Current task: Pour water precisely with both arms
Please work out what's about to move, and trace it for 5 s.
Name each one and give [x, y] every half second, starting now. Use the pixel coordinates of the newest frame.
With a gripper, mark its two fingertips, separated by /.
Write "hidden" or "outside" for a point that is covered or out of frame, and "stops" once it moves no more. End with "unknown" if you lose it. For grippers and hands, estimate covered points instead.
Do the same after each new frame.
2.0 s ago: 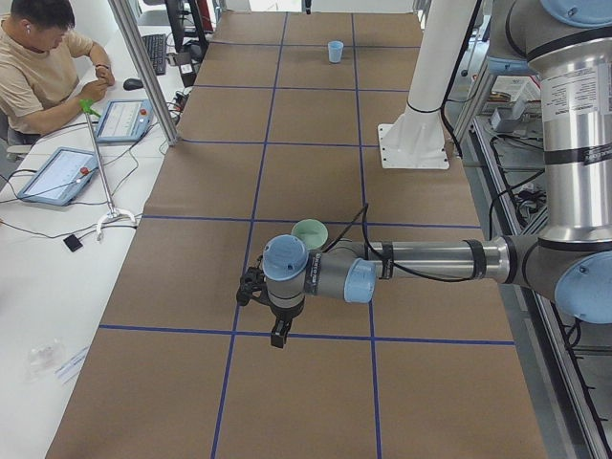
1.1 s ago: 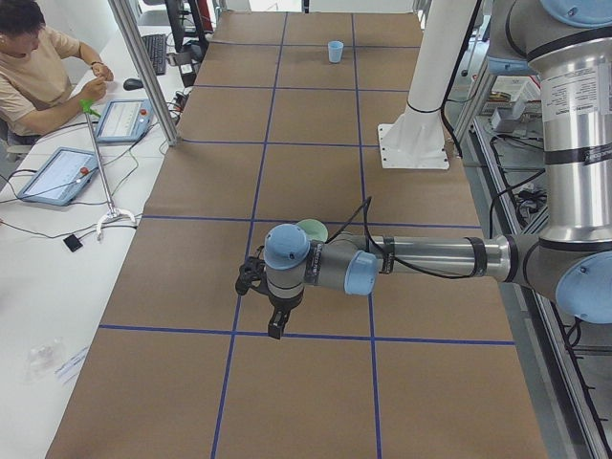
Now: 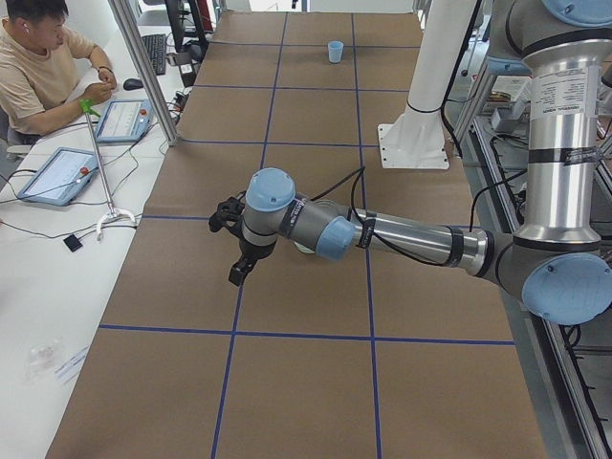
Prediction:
light green bowl: [309, 235] [309, 235] [309, 235] [309, 235] [309, 236] [309, 234] [308, 221] [308, 209] [304, 184] [296, 151] [297, 145]
robot's left gripper: [240, 282]/[260, 256] [236, 270]/[258, 245] [264, 257]/[280, 231] [293, 264]/[301, 236] [302, 265]/[308, 240] [306, 259]/[312, 236] [304, 257]/[306, 247] [305, 237]/[305, 237] [298, 196]/[298, 196] [293, 157]/[293, 157] [291, 147]/[292, 147]

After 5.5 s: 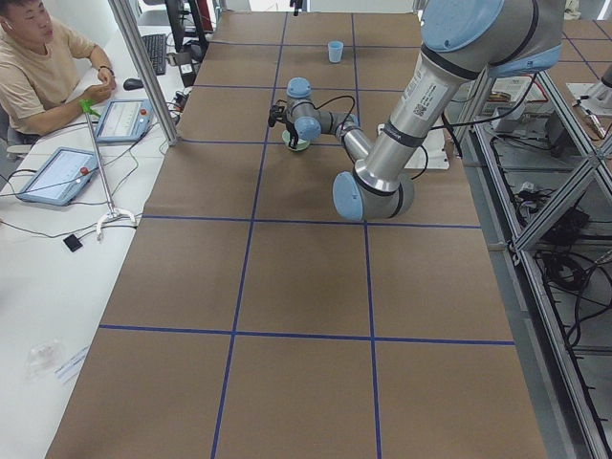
robot's left gripper: [294, 150]/[294, 149] [289, 151]/[293, 139] [269, 148]/[277, 130] [248, 184]/[263, 166] [218, 250]/[239, 228] [205, 301]/[230, 275] [206, 305]/[231, 278] [211, 311]/[236, 283] stops
robot's right gripper: [295, 18]/[291, 9] [294, 17]/[290, 9] [290, 17]/[285, 9] [291, 22]/[289, 16] [299, 38]/[301, 31] [313, 42]/[319, 34] [321, 47]/[325, 36] [328, 46]/[327, 34] [334, 49]/[329, 40] [335, 52]/[332, 46] [337, 53]/[335, 48]

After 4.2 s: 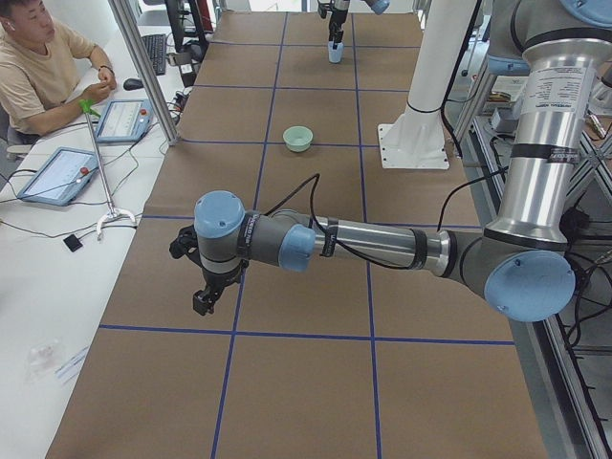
light blue cup: [335, 52] [335, 52] [334, 51] [332, 51] [320, 54] [309, 56] [299, 66] [290, 77] [286, 90] [290, 104] [294, 112]
robot's left gripper: [210, 310]/[235, 283] [210, 311]/[236, 284] [211, 311]/[236, 284] [211, 311]/[236, 284] [220, 321]/[243, 292] [240, 338]/[254, 304] [244, 341]/[257, 307] [245, 342]/[258, 308] [246, 344]/[258, 309] [250, 348]/[262, 313] [254, 351]/[266, 316]
robot's right gripper: [334, 51]/[330, 42] [336, 52]/[333, 47] [337, 53]/[335, 49] [336, 53]/[336, 52] [331, 53]/[330, 53] [312, 57]/[312, 57] [294, 65]/[294, 64] [288, 77]/[288, 76] [288, 88]/[288, 88] [291, 102]/[291, 102] [291, 104]/[291, 104]

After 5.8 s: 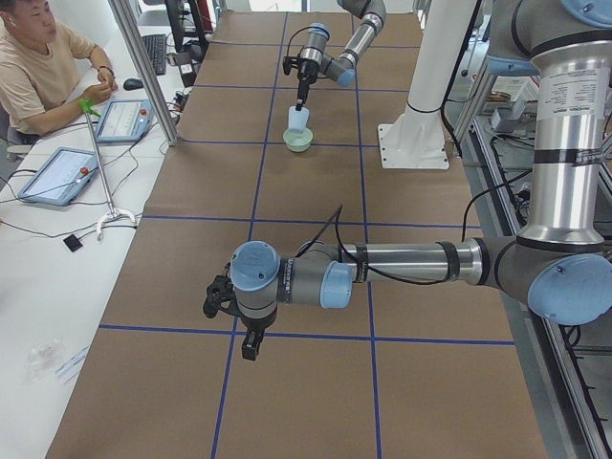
light blue cup: [298, 120] [299, 122] [299, 124] [299, 124] [297, 114] [294, 104] [293, 93] [295, 80] [297, 67] [299, 57] [299, 58]
robot's right gripper: [297, 111]/[297, 111] [299, 112]/[299, 112] [300, 112]/[300, 112] [297, 119]/[297, 119] [298, 115]/[298, 115] [296, 104]/[296, 104] [289, 91]/[289, 91] [289, 79]/[289, 79] [295, 66]/[295, 66] [300, 58]/[300, 57] [300, 56]/[300, 54]

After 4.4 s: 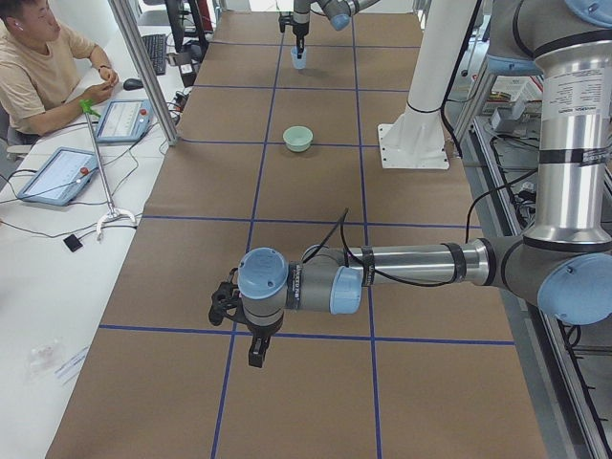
robot's left gripper: [260, 358]/[270, 322] [259, 357]/[270, 321] [259, 357]/[269, 321] [251, 340]/[260, 304] [241, 296]/[252, 263] [243, 246]/[252, 217] [256, 205]/[264, 180] [276, 177]/[283, 156] [302, 162]/[302, 143] [305, 150]/[304, 133] [302, 153]/[301, 140]
robot's right gripper: [299, 60]/[299, 60] [300, 55]/[300, 55] [299, 57]/[298, 52] [291, 51]/[289, 41] [286, 31]/[284, 22] [292, 16]/[288, 7] [299, 12]/[294, 4] [300, 11]/[296, 3] [305, 12]/[301, 4] stops

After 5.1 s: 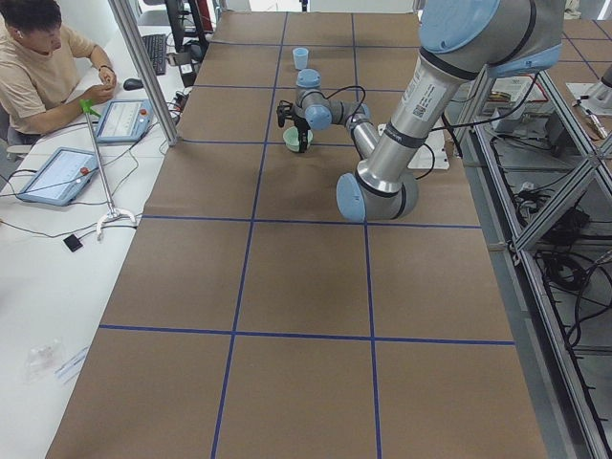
light green bowl: [297, 139] [298, 135] [298, 131] [298, 133] [293, 162] [292, 195] [292, 223] [291, 237] [289, 252] [289, 259] [289, 260]
robot's left gripper: [301, 154]/[300, 142] [300, 153]/[299, 145] [300, 144]/[300, 144] [298, 138]/[298, 138] [292, 167]/[292, 167] [281, 207]/[281, 206] [285, 238]/[285, 238] [283, 259]/[283, 259] [282, 264]/[283, 264] [275, 272]/[283, 258] [254, 290]/[269, 265]

